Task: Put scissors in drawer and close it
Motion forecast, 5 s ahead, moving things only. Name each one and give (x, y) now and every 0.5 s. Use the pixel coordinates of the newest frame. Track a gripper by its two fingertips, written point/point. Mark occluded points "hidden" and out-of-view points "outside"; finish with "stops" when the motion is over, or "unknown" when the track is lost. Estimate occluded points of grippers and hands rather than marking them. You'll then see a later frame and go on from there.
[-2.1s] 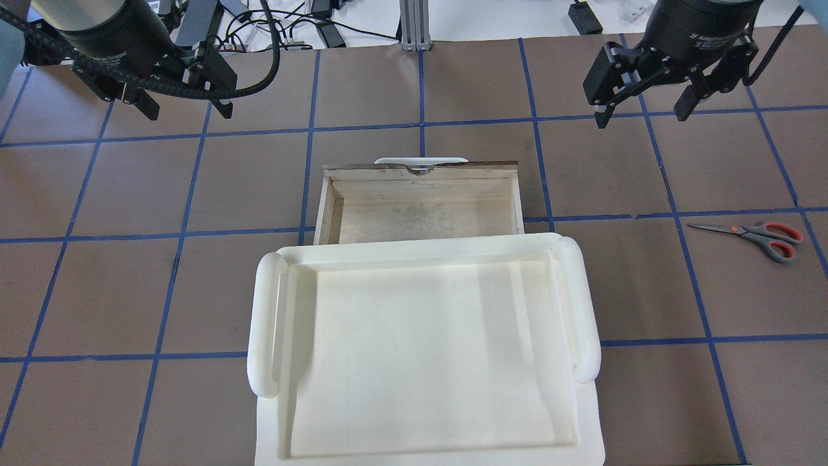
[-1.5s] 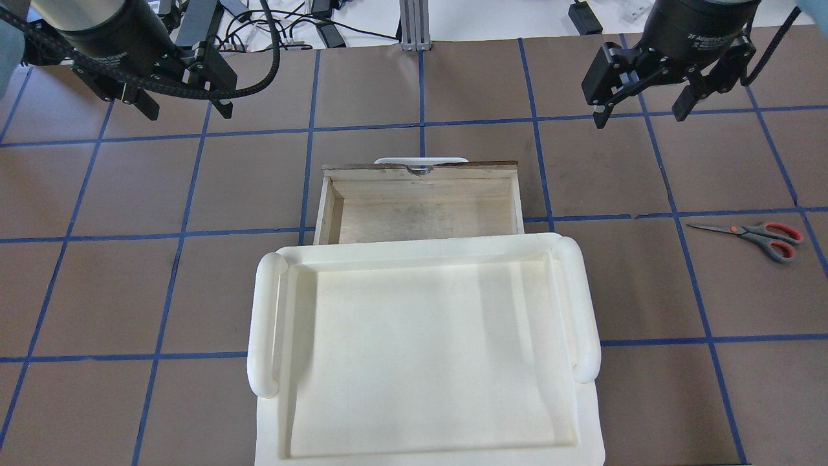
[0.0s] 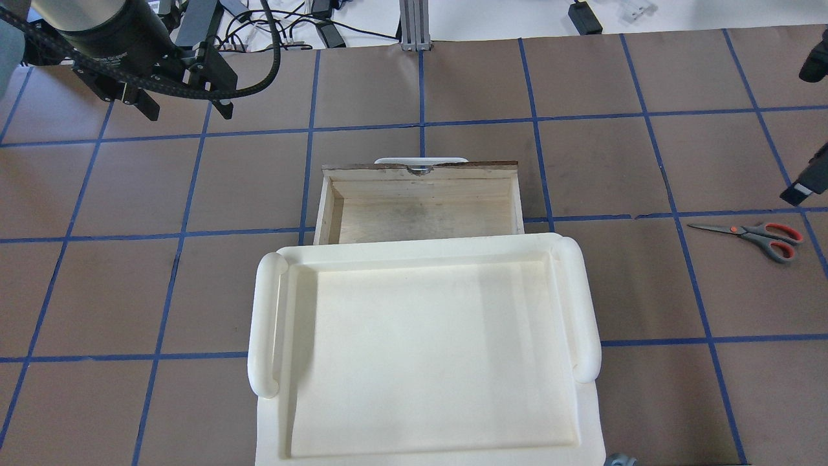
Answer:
robot's right gripper: (788, 198)/(816, 166) (826, 233)/(827, 185) (808, 235)/(804, 188) (786, 241)/(782, 198) (762, 246)/(757, 203) (753, 248)/(748, 208) (756, 248)/(750, 214) (755, 240)/(753, 226) (753, 242)/(749, 221) (750, 248)/(745, 221) (752, 237)/(749, 223)

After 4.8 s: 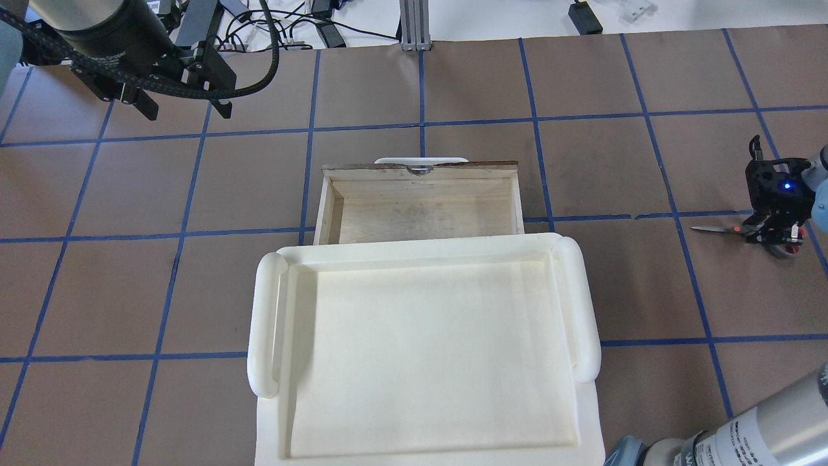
grey and orange scissors: (759, 236) (765, 217) (750, 176) (663, 157) (568, 143) (469, 166) (436, 201) (429, 220) (429, 234) (432, 242) (437, 242)
robot's right gripper: (752, 241)/(749, 223) (756, 224)/(754, 209) (762, 173)/(762, 157) (663, 158)/(663, 140) (550, 152)/(553, 134) (467, 162)/(469, 144) (431, 211)/(431, 194) (425, 229)/(425, 213) (429, 244)/(428, 228) (428, 254)/(428, 237) (436, 242)/(435, 196)

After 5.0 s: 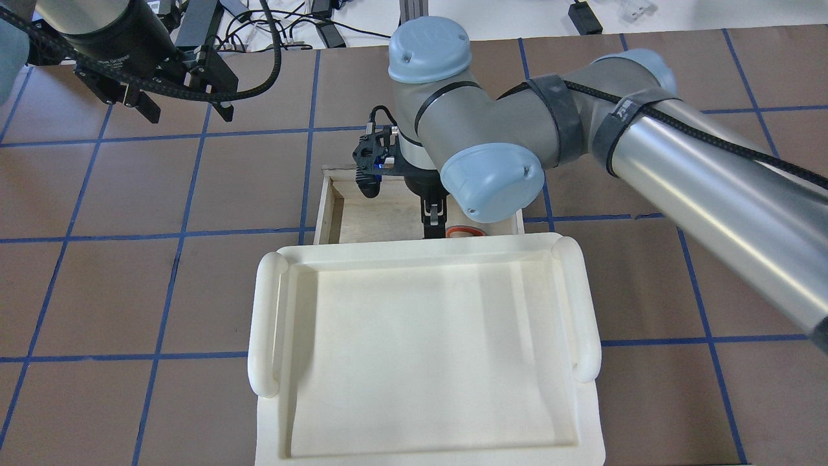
robot's left gripper: (162, 118)/(228, 116) (191, 114)/(255, 106) (284, 105)/(340, 98) (356, 105)/(406, 94) (385, 114)/(430, 103) (393, 142)/(437, 137) (396, 159)/(438, 157) (400, 175)/(443, 172) (401, 184)/(444, 182) (405, 191)/(448, 188) (405, 197)/(448, 194)
robot's right gripper: (434, 246)/(434, 200) (496, 176)/(503, 125) (585, 140)/(624, 96) (639, 120)/(704, 95) (642, 116)/(716, 108) (628, 120)/(706, 119) (623, 127)/(700, 126) (600, 132)/(675, 138) (601, 141)/(679, 142) (599, 150)/(676, 149) (599, 153)/(675, 151)

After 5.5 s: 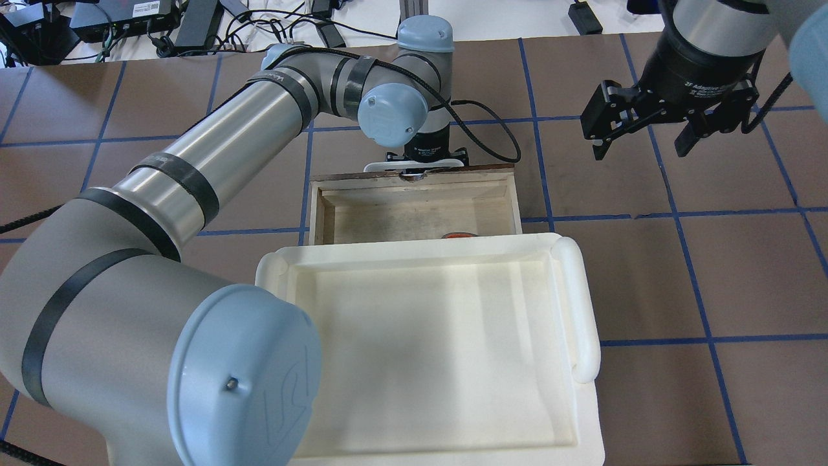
wooden drawer with white handle: (415, 217) (415, 234) (415, 251) (414, 273) hidden hidden hidden hidden hidden hidden hidden
robot's left gripper: (404, 199)/(449, 195) (400, 208)/(447, 204) (400, 212)/(448, 208) (397, 236)/(446, 234) (397, 263)/(449, 263) (400, 269)/(452, 270) (402, 238)/(454, 239) (381, 165)/(439, 163) (352, 160)/(416, 157) (282, 149)/(352, 139) (219, 175)/(291, 160)
robot's right gripper: (599, 154)/(675, 151) (599, 154)/(675, 151) (599, 154)/(675, 151) (599, 154)/(675, 151) (599, 154)/(675, 151) (599, 154)/(675, 151) (599, 154)/(674, 151) (599, 153)/(674, 150) (602, 151)/(678, 147) (617, 150)/(701, 144) (613, 128)/(695, 121)

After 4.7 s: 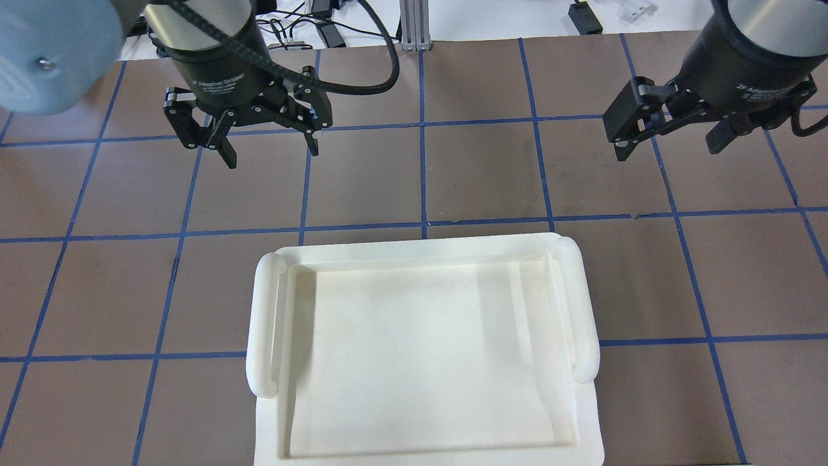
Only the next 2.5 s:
robot's left gripper: (242, 163)/(315, 150) (212, 158)/(280, 141) (196, 153)/(266, 143) (212, 153)/(283, 150) (200, 124)/(267, 118) (198, 124)/(264, 116)
robot's right gripper: (621, 152)/(706, 145) (605, 99)/(686, 93) (599, 73)/(676, 68) (598, 87)/(674, 82) (601, 98)/(676, 93) (602, 98)/(678, 94)

